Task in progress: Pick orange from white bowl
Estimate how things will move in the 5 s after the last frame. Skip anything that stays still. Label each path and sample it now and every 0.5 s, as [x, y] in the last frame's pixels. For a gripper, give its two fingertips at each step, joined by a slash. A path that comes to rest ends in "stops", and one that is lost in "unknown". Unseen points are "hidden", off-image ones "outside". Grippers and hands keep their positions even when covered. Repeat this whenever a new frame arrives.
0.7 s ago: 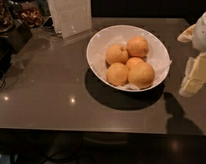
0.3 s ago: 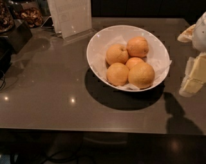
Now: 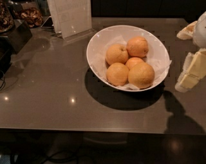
robot gripper: [178, 36]/[180, 89] [174, 34]/[172, 83] [169, 37]/[164, 83] [165, 43]/[156, 85] [163, 46]/[153, 86] [158, 50]/[149, 89] [152, 56]/[143, 89] [149, 60]/[142, 86] [146, 63]/[140, 85] [144, 64]/[139, 84] [143, 65]/[137, 85]

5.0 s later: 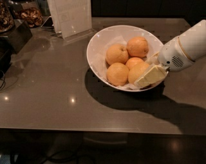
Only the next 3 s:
large orange: [141, 75] [141, 75] [141, 75] [144, 73] [148, 71] [154, 71] [162, 75]
robot gripper: [143, 65]/[137, 85] [143, 67]/[136, 85] [142, 68]/[136, 86] [145, 64]/[140, 84] [150, 60]/[145, 82] [156, 58]/[152, 84] [164, 61]/[161, 89]

